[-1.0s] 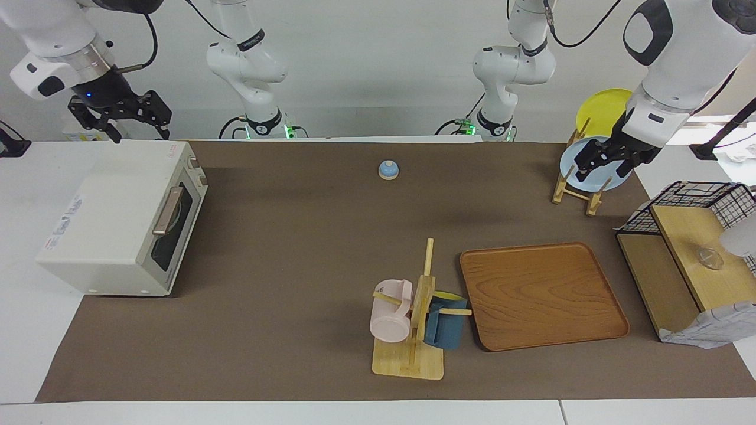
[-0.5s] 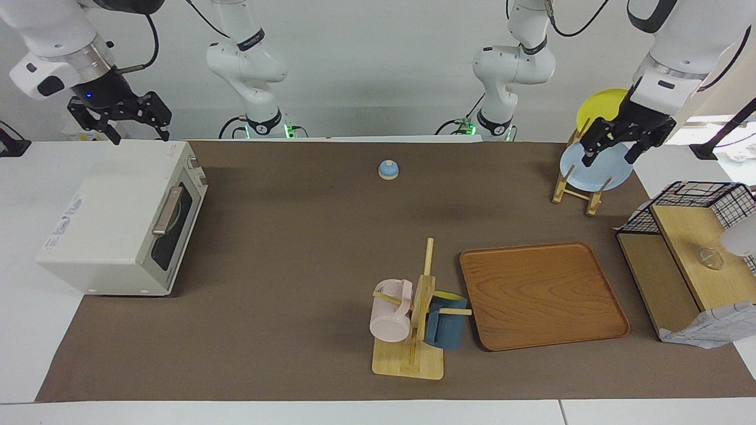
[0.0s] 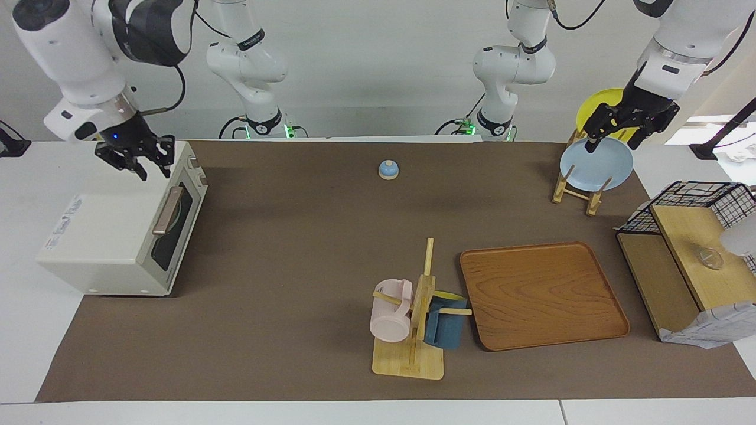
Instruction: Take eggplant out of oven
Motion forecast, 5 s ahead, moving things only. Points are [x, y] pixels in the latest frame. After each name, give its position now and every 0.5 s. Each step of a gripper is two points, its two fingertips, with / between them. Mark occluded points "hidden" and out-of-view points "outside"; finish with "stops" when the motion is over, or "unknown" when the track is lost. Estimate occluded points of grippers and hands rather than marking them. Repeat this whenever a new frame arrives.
oven door: [175, 226] [175, 226] [200, 235] [212, 242] stops
pale green plate: hidden hidden [172, 221] [172, 221] [172, 221] [182, 221] [237, 224] [358, 218] [378, 228] [384, 231] [384, 231]
dark purple eggplant: hidden hidden [180, 216] [180, 216] [180, 216] [187, 217] [235, 218] [352, 221] [380, 232] [387, 235] [388, 235]
robot's left gripper: [592, 150]/[631, 146] [592, 150]/[632, 147] [590, 148]/[631, 146] [591, 148]/[631, 146] [591, 148]/[631, 146] [591, 148]/[631, 146] [591, 148]/[631, 145] [591, 148]/[631, 145] [575, 155]/[611, 149] [404, 212]/[433, 205] [380, 241]/[401, 234]
robot's right gripper: [144, 177]/[168, 175] [164, 212]/[164, 212] [215, 231]/[215, 231] [244, 263]/[251, 262] [208, 214]/[227, 215] [202, 225]/[219, 225] [261, 214]/[262, 214] [399, 222]/[400, 222] [393, 231]/[409, 235] [284, 243]/[287, 243] [255, 241]/[256, 241]

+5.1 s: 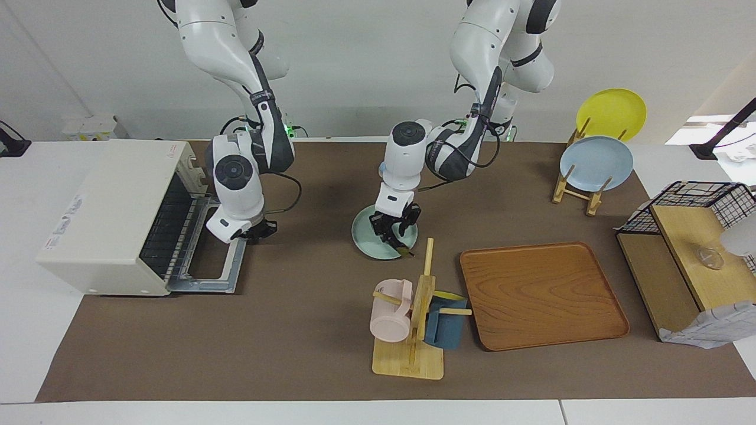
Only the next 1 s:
oven door: [213, 244] [203, 238] [175, 226]
dark purple eggplant: [389, 235] [493, 263] [536, 282]
robot's left gripper: [382, 241]/[400, 236] [489, 271]/[498, 268] [531, 268]/[559, 262]
robot's right gripper: [253, 241]/[255, 241] [234, 227]/[235, 227] [177, 180]/[191, 179]

